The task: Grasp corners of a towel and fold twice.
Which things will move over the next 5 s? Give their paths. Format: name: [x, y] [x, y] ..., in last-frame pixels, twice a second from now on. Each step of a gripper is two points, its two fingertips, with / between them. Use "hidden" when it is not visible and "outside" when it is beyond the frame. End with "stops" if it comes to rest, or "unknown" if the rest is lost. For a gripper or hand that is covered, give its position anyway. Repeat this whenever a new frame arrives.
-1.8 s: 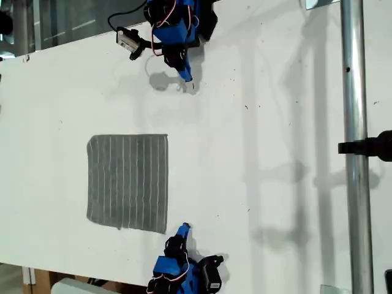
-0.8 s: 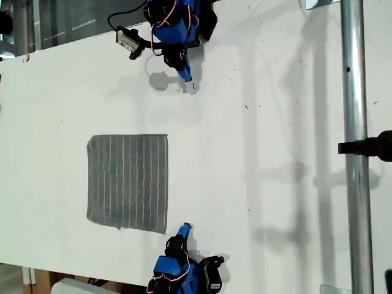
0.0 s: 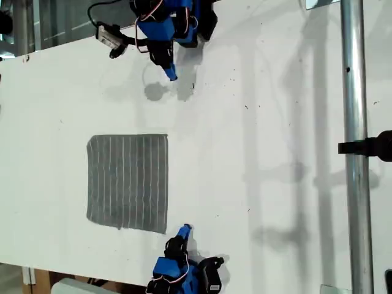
grey striped towel: [128, 181] [128, 181] [128, 181] [127, 181] [128, 180] [128, 179] [128, 179] [151, 177] [166, 175] [162, 173] [158, 171]
robot's left gripper: [186, 224]/[186, 224] [173, 228]/[173, 228] [167, 230]/[166, 236] [159, 232]/[159, 239] [153, 218]/[152, 229] [161, 219]/[159, 229] [161, 219]/[161, 220] [176, 219]/[176, 219] [202, 228]/[202, 229] [151, 216]/[151, 216] [137, 212]/[137, 213]
robot's right gripper: [171, 80]/[171, 80] [148, 124]/[145, 119] [149, 135]/[141, 123] [154, 138]/[152, 136] [155, 139]/[155, 139] [155, 141]/[155, 141] [155, 139]/[155, 139] [176, 133]/[176, 133] [203, 127]/[203, 127] [147, 130]/[147, 129] [140, 126]/[140, 126]

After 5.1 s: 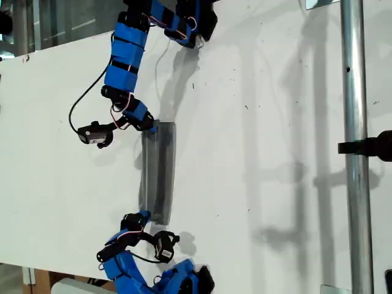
grey striped towel: [157, 171] [160, 167] [163, 165] [164, 165] [164, 164] [164, 162] [163, 158] [162, 151] [164, 142] [165, 143] [165, 151]
robot's left gripper: [147, 213]/[147, 213] [163, 217]/[162, 221] [159, 229]/[159, 243] [170, 227]/[170, 239] [185, 229]/[185, 233] stops
robot's right gripper: [152, 126]/[152, 126] [169, 128]/[169, 127] [158, 110]/[151, 92] [152, 96]/[150, 73] [160, 121]/[160, 101] [161, 115]/[160, 93] [153, 118]/[153, 117] [158, 85]/[158, 85] [152, 117]/[152, 116] [154, 154]/[155, 150] [127, 167]/[131, 161]

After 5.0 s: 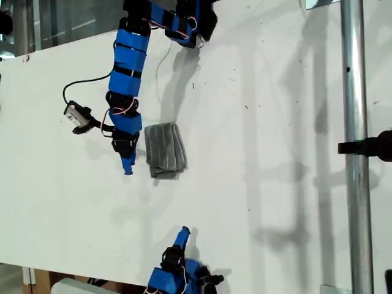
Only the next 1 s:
robot's left gripper: [186, 229]/[186, 230] [193, 222]/[193, 223] [198, 225]/[198, 225]
robot's right gripper: [127, 167]/[131, 161] [158, 98]/[158, 98] [171, 76]/[171, 74]

